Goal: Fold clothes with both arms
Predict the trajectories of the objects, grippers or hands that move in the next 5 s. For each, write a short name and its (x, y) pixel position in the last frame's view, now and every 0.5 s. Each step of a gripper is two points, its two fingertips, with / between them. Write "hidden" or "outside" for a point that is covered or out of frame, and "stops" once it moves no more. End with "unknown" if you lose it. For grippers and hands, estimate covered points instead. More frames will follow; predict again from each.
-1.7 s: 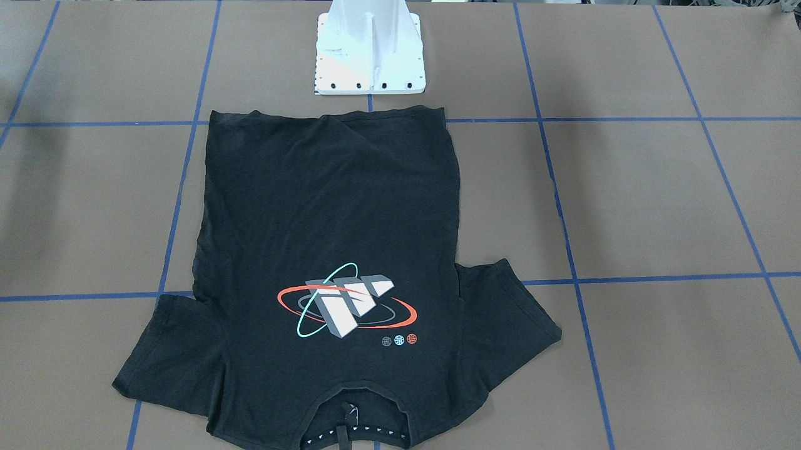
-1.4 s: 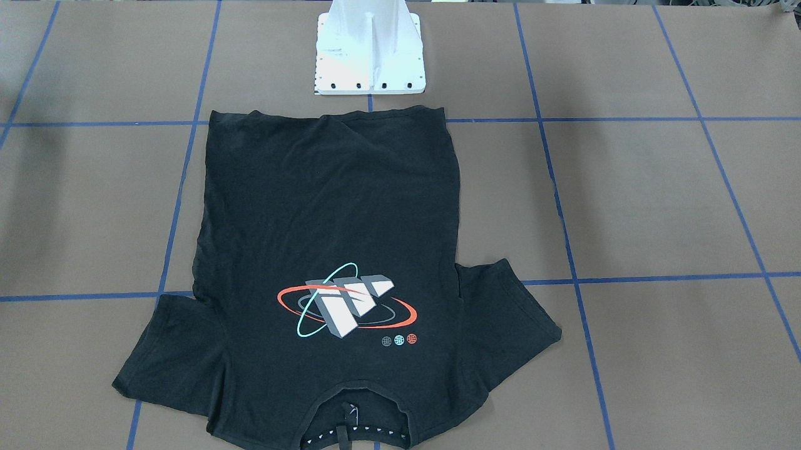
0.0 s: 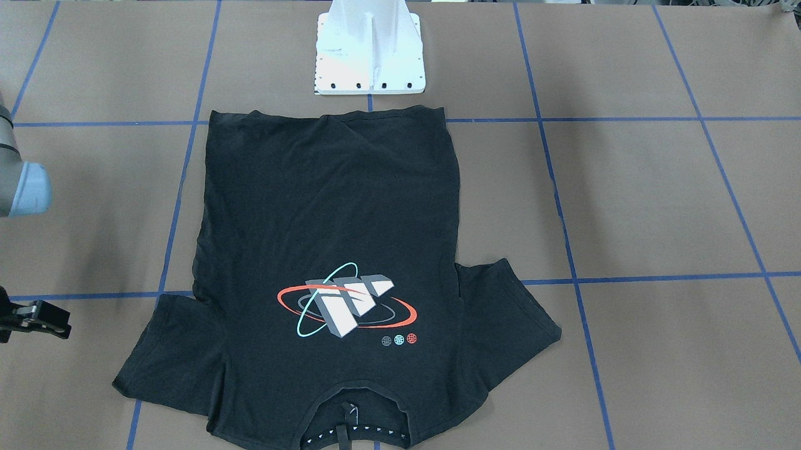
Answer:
robot's right gripper: (64, 330)/(8, 334) (108, 361)/(54, 369) (125, 379)/(79, 389) (130, 385)/(95, 393) (128, 386)/(105, 391) (121, 387)/(121, 387) (129, 329)/(129, 330) (200, 302)/(200, 302) (271, 303)/(271, 303) (288, 316)/(288, 316) (305, 314)/(275, 317)

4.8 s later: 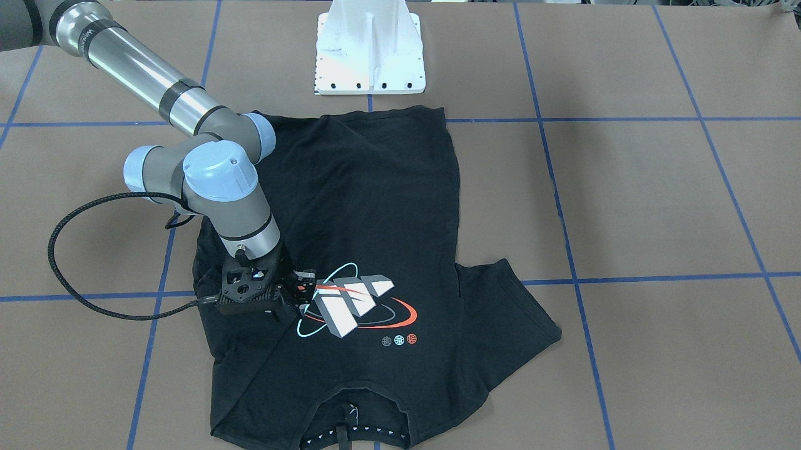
robot's left gripper: outside outside/(779, 194) (714, 265)/(669, 246) (642, 292)/(604, 274) (607, 312)/(569, 298) (581, 326)/(551, 317) (576, 334)/(549, 326) (569, 334)/(546, 328) (562, 334)/(544, 329) (552, 333)/(551, 333) (503, 301)/(503, 301)
robot's right gripper: (298, 317)/(284, 319) (300, 297)/(253, 303) (267, 252)/(221, 260) (243, 231)/(198, 239) (236, 226)/(190, 234) stops

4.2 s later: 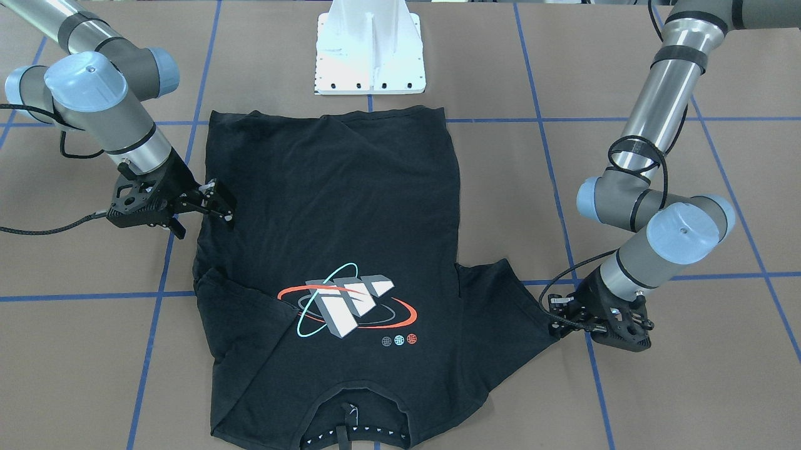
robot's left gripper: (561, 334)/(547, 331) (540, 324)/(539, 323) (460, 284)/(459, 284) (394, 268)/(393, 268) (384, 284)/(384, 284) (378, 289)/(377, 289) (394, 272)/(362, 270) (419, 222)/(376, 212) (424, 210)/(381, 199) stops
robot's right gripper: (232, 230)/(187, 237) (231, 229)/(186, 236) (233, 228)/(188, 235) (232, 228)/(187, 236) (232, 230)/(187, 237) (233, 230)/(188, 237) (227, 218)/(184, 223) (220, 190)/(184, 184) (226, 153)/(197, 142) (227, 129)/(199, 119) (227, 122)/(200, 113)

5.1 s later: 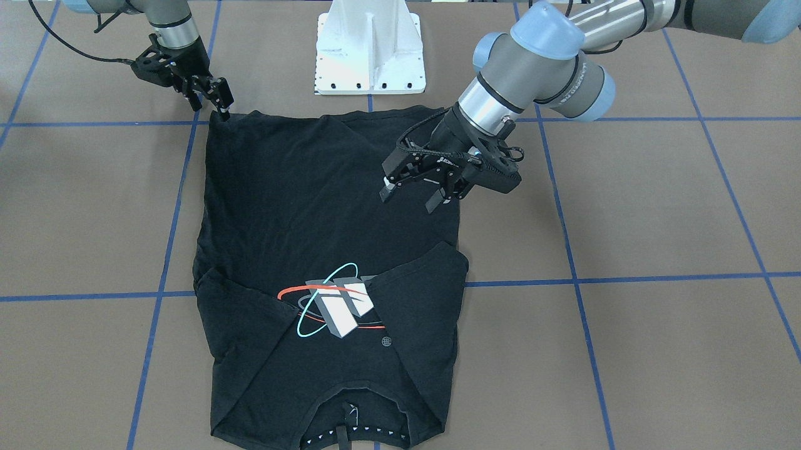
robot's left gripper: (426, 211)/(383, 201) (427, 213)/(385, 203) (431, 214)/(389, 205) (444, 207)/(403, 196) (479, 157)/(444, 155) (470, 103)/(441, 106) (451, 98)/(424, 103) (446, 106)/(422, 111) (438, 112)/(425, 115) (430, 110)/(430, 110) (437, 95)/(436, 95)
robot's right gripper: (227, 122)/(201, 112) (228, 119)/(204, 110) (224, 118)/(211, 114) (221, 113)/(221, 113) (220, 109)/(220, 109) (217, 111)/(217, 110) (216, 111)/(216, 111) (215, 113)/(215, 113) (215, 113)/(215, 113) (215, 113)/(215, 112) (202, 111)/(202, 111)

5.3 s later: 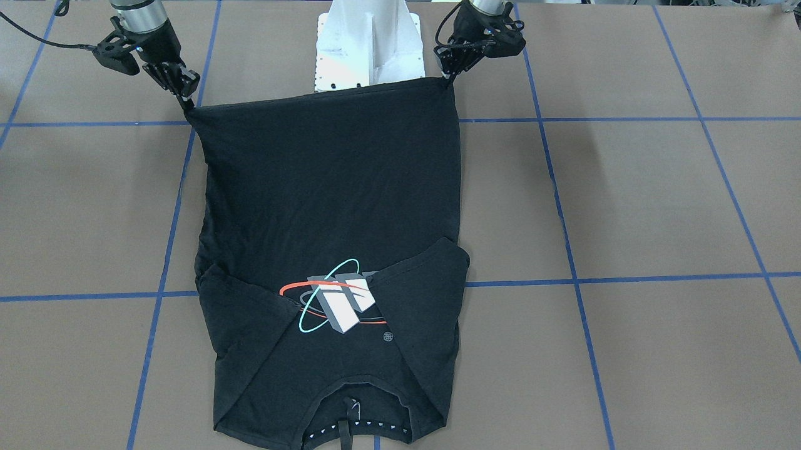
black printed T-shirt: (330, 264) (330, 272) (329, 284) (330, 305) (330, 316) (330, 322) stops
robot's left gripper: (442, 89)/(442, 89) (443, 96)/(442, 96) (457, 143)/(457, 143) (477, 194)/(476, 194) (478, 240)/(478, 240) (483, 286)/(482, 286) (481, 310)/(481, 310) (481, 321)/(481, 321) (488, 324)/(479, 328) (499, 321)/(474, 330) (499, 320)/(475, 330)
robot's right gripper: (191, 110)/(191, 110) (184, 116)/(184, 116) (178, 147)/(178, 147) (172, 207)/(171, 207) (159, 265)/(159, 265) (160, 318)/(160, 317) (156, 349)/(156, 349) (165, 361)/(163, 360) (181, 361)/(166, 354) (194, 287)/(170, 275) (198, 255)/(174, 240)

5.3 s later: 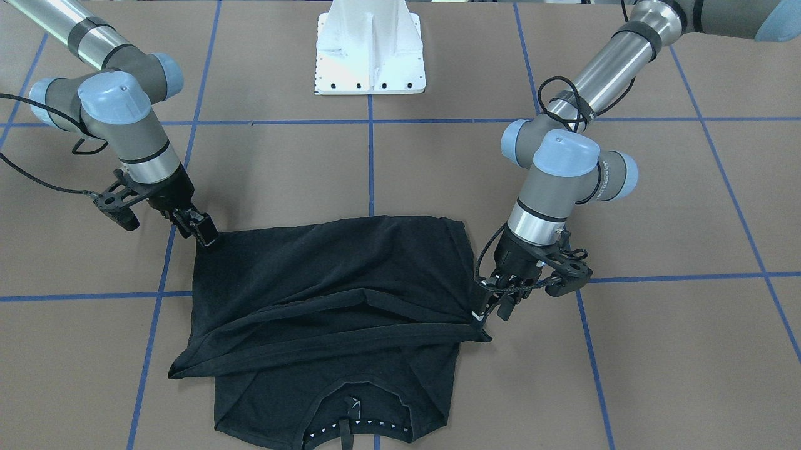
black printed T-shirt: (330, 326) (329, 326) (327, 325) (311, 273) (295, 221) (287, 195) stops
robot's left gripper: (501, 320)/(475, 329) (501, 320)/(476, 329) (501, 319)/(475, 329) (485, 307)/(459, 314) (466, 267)/(439, 271) (467, 231)/(441, 237) (449, 203)/(424, 214) (443, 201)/(418, 213) (437, 202)/(414, 212) (434, 206)/(415, 214) (422, 211)/(421, 211)
robot's right gripper: (211, 252)/(190, 238) (217, 260)/(201, 249) (204, 247)/(203, 247) (205, 175)/(204, 174) (247, 91)/(246, 91) (265, 65)/(254, 61) (270, 82)/(238, 70) (265, 106)/(232, 91) (254, 136)/(222, 118) (251, 139)/(220, 121) (251, 142)/(219, 124)

